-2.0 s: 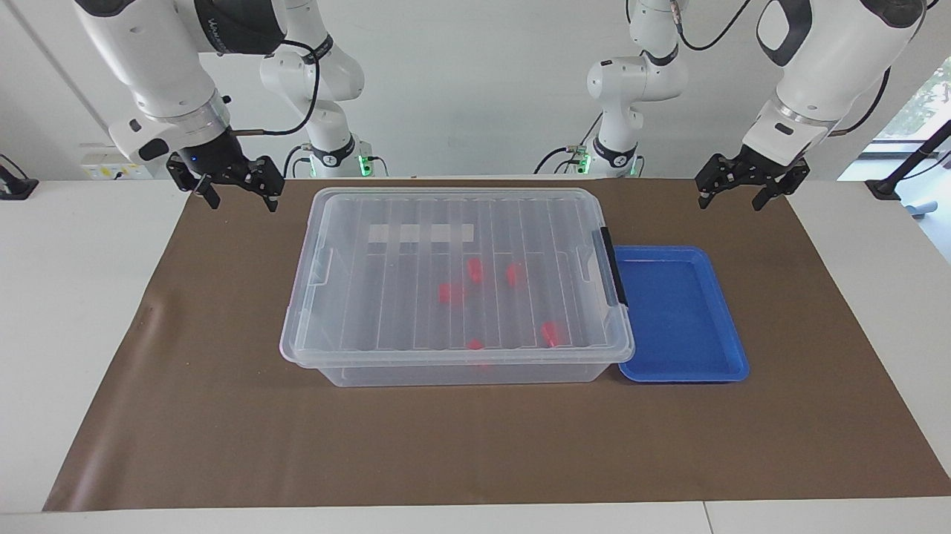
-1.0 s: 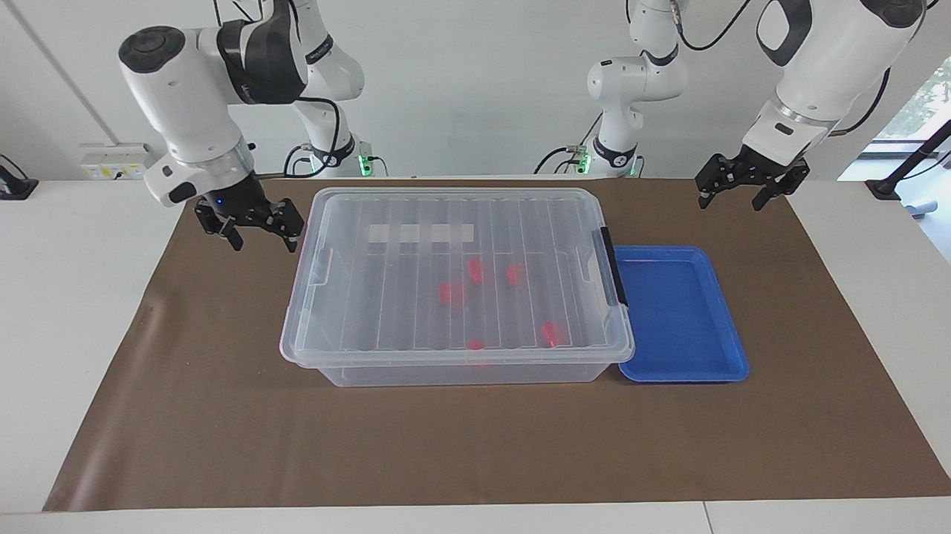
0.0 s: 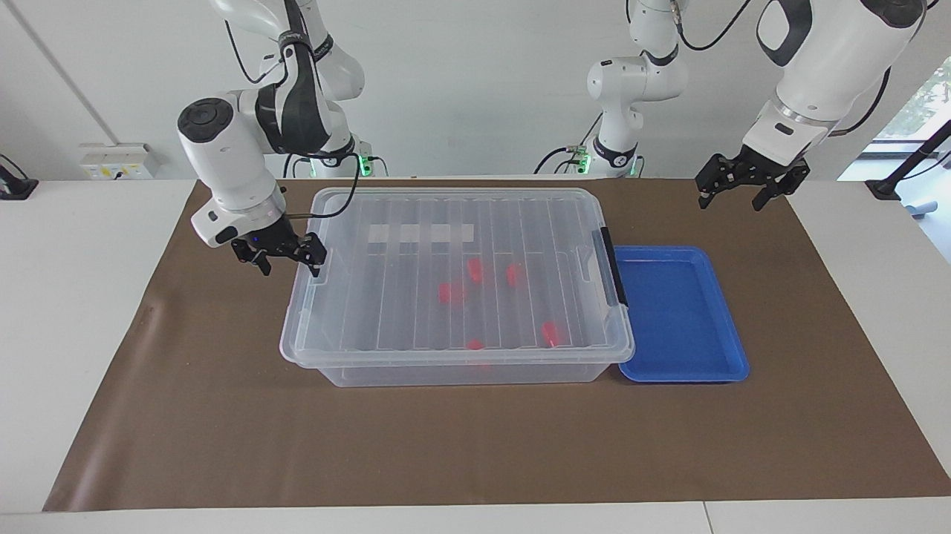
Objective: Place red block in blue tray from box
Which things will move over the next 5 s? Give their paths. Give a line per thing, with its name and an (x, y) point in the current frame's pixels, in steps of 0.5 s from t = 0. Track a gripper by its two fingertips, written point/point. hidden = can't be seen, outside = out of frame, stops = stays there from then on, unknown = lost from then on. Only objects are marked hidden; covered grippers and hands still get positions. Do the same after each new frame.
clear plastic lid: (458, 274) (433, 274) (402, 274) (368, 273) (346, 273) (336, 273) stops
robot's left gripper: (707, 203)/(758, 204) (707, 203)/(758, 204) (707, 203)/(758, 204) (707, 203)/(758, 204) (707, 203)/(758, 204) (707, 203)/(757, 204) (683, 209)/(735, 211) (604, 233)/(653, 233) (548, 279)/(592, 274) (536, 313)/(576, 306) (532, 333)/(571, 328)
robot's right gripper: (270, 272)/(315, 274) (240, 275)/(286, 275) (207, 277)/(254, 274) (177, 274)/(225, 271) (160, 272)/(208, 267) (149, 270)/(198, 266) (146, 270)/(195, 265) (145, 251)/(197, 245) (206, 212)/(262, 209) (231, 204)/(285, 202) (244, 201)/(298, 200)

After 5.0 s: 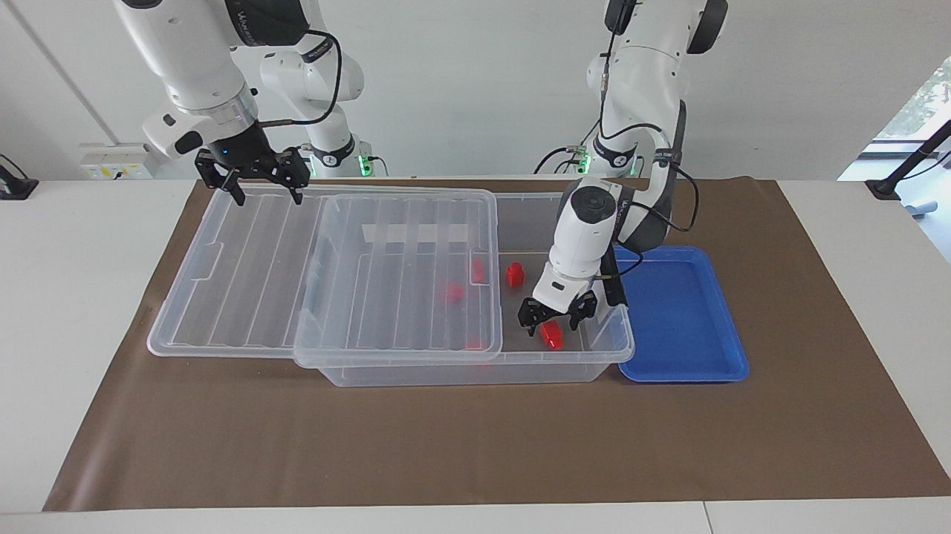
clear plastic lid: (333, 273) (333, 273) (333, 273) (333, 273) (333, 273) (333, 273) (333, 273) (345, 274) (373, 274) (416, 274) (447, 274)
red block: (551, 334) (551, 334) (557, 330) (591, 272) (649, 270) (681, 293) (672, 311) stops
robot's left gripper: (533, 334)/(571, 328) (534, 339)/(567, 335) (547, 335)/(561, 333) (578, 275)/(594, 273) (641, 271)/(657, 270) (673, 294)/(689, 295) (663, 314)/(678, 315) (656, 314)/(685, 315) (660, 300)/(702, 302) (675, 266)/(722, 269) (678, 236)/(729, 240)
robot's right gripper: (244, 201)/(298, 200) (244, 201)/(297, 200) (243, 201)/(297, 200) (233, 202)/(284, 203) (175, 232)/(188, 231) (164, 249)/(164, 249) (179, 264)/(179, 264) (189, 268)/(189, 268) (218, 273)/(218, 273) (257, 275)/(258, 275) (289, 274)/(289, 274)

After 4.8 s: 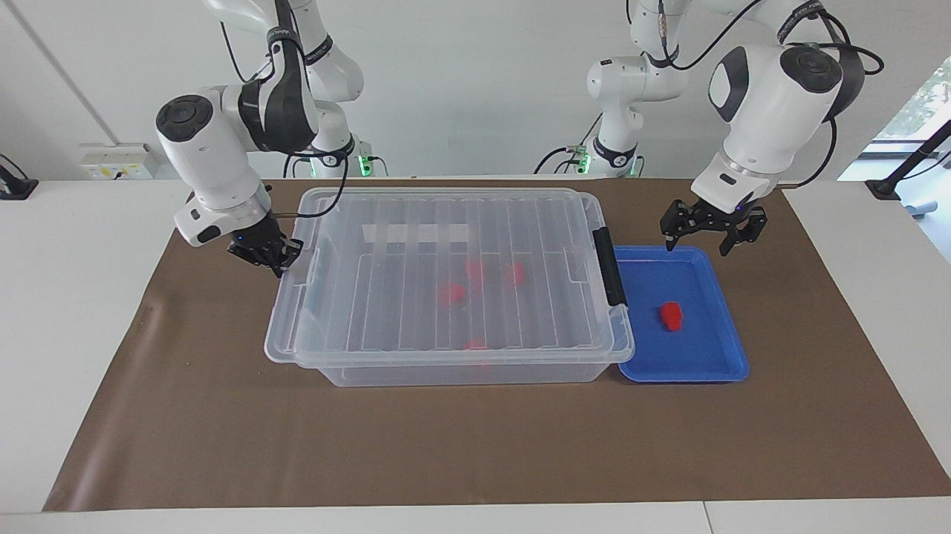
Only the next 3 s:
robot's left gripper: (674, 248)/(724, 251) (697, 224)/(750, 226) (704, 223)/(756, 224) (707, 219)/(759, 221) (715, 210)/(767, 211) (724, 206)/(776, 210) (728, 205)/(781, 209)
robot's right gripper: (282, 275)/(282, 275) (294, 274)/(294, 274) (283, 263)/(286, 264) (234, 209)/(277, 213) (225, 197)/(276, 202) stops

